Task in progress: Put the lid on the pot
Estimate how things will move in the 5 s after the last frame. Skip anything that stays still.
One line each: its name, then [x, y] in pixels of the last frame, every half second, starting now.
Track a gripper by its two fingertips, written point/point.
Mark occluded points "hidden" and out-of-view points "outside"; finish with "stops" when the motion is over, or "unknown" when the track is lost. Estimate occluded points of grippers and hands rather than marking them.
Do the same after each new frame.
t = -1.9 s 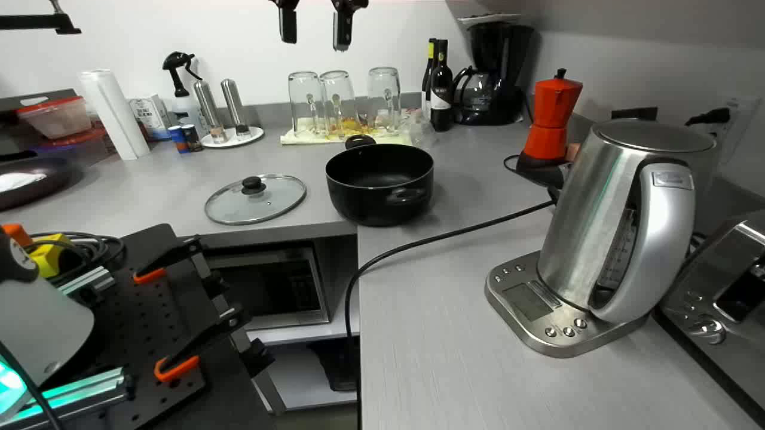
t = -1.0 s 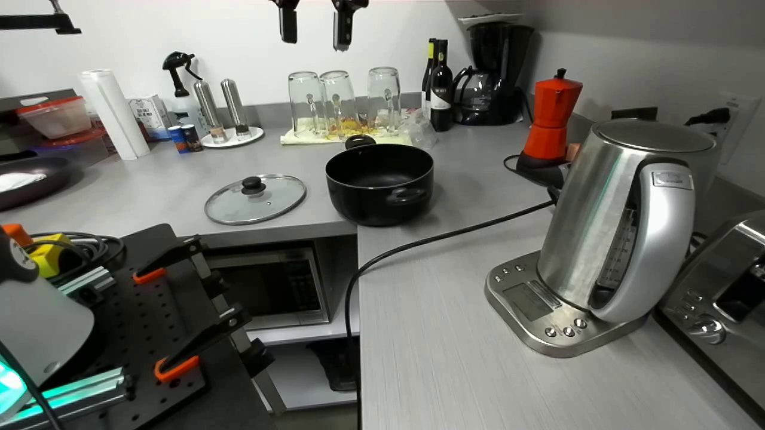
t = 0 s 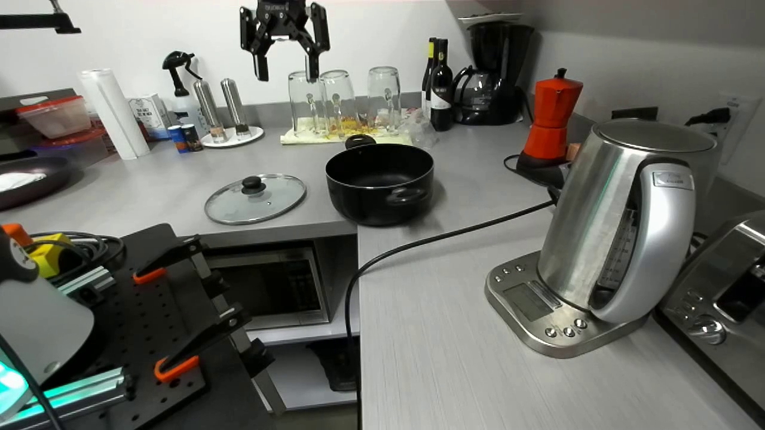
glass lid with black knob: [255, 198] [255, 198] [255, 198] [255, 198] [255, 198] [255, 197] [257, 194] [256, 186] [257, 165] [271, 145] [301, 128]
gripper: [313, 83]/[268, 83] [292, 119]/[250, 124] [278, 144]/[239, 150] [273, 164]/[236, 169] [272, 177]/[236, 181] [269, 184]/[239, 187] [267, 179]/[247, 181] [263, 173]/[245, 175] [258, 151]/[239, 155] [278, 128]/[259, 132] [308, 110]/[288, 115]

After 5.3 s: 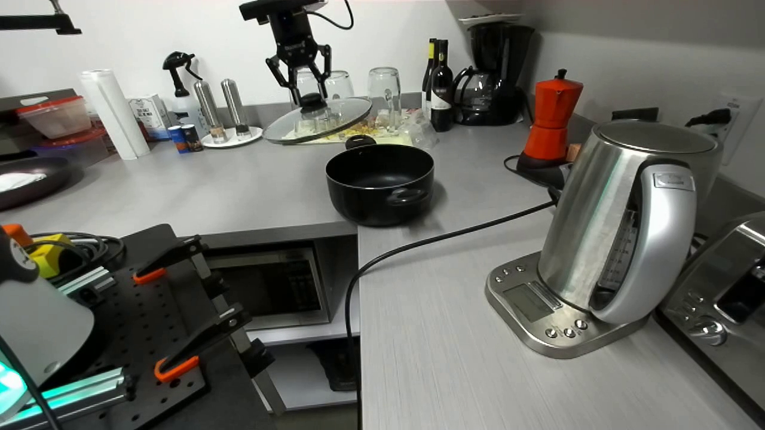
glass lid with black knob: [317, 119] [345, 113] [364, 126] [372, 144] [375, 153] [377, 160] [377, 161] [378, 162] [382, 162] stops
gripper: [324, 101]/[304, 106] [355, 93]/[334, 98] [373, 110]/[352, 113] [382, 129]/[361, 130] [386, 138]/[365, 139] [386, 145]/[366, 145] [386, 146]/[365, 146] [387, 146]/[367, 146] [394, 148]/[373, 148] stops

